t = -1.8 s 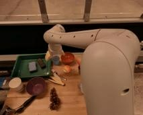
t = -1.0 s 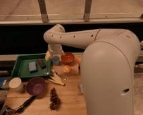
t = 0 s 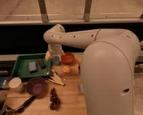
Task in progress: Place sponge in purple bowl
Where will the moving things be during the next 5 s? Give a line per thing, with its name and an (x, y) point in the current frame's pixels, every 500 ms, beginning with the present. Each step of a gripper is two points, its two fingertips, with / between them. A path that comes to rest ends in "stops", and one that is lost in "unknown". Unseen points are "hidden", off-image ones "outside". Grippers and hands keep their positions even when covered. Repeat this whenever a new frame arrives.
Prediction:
robot's right gripper: (48, 61)/(62, 55) (47, 59)/(61, 53) (37, 55)/(49, 47) (32, 54)/(44, 46) (31, 56)/(43, 48) (23, 67)/(35, 59) (22, 68)/(34, 60) (22, 71)/(33, 64) (26, 74)/(36, 67) (25, 75)/(36, 68) (25, 76)/(35, 68)

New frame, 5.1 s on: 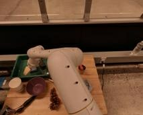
blue sponge: (33, 67) (32, 68) (32, 70) (29, 69) (27, 65) (29, 63) (32, 65) (34, 71) (32, 81) (31, 84) (32, 84)
robot's right gripper: (25, 76)/(35, 67) (27, 74)/(33, 68) (31, 71)/(32, 70) (31, 70)/(32, 70) (29, 66)/(30, 65) (31, 63)/(32, 63) (36, 64)/(37, 64) (36, 70)/(37, 70) (34, 81)/(34, 81) (34, 84)/(36, 83) (30, 86)/(39, 81)

